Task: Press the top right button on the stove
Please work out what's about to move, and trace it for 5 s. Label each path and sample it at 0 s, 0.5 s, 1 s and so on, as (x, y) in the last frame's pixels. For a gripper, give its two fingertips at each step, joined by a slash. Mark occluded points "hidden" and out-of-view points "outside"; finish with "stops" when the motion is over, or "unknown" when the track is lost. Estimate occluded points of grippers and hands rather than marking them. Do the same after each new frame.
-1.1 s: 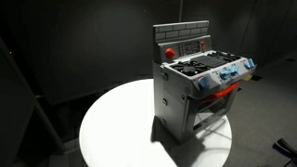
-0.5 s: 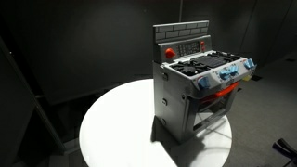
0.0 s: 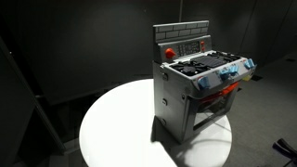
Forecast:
black robot gripper: outside outside outside (235, 35)/(257, 33) (233, 36)/(254, 34) (228, 37)/(250, 36) (224, 39)/(245, 38) (218, 41)/(239, 40) (212, 43)/(232, 42) (208, 44)/(227, 43) (205, 45)/(225, 44)

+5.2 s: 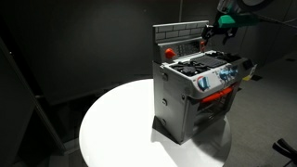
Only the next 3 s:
black robot gripper: (204, 45)/(224, 44) (203, 45)/(222, 43) (202, 45)/(221, 44) (208, 47)/(227, 45) (213, 49)/(233, 46) (233, 53)/(253, 49) (248, 54)/(267, 48)

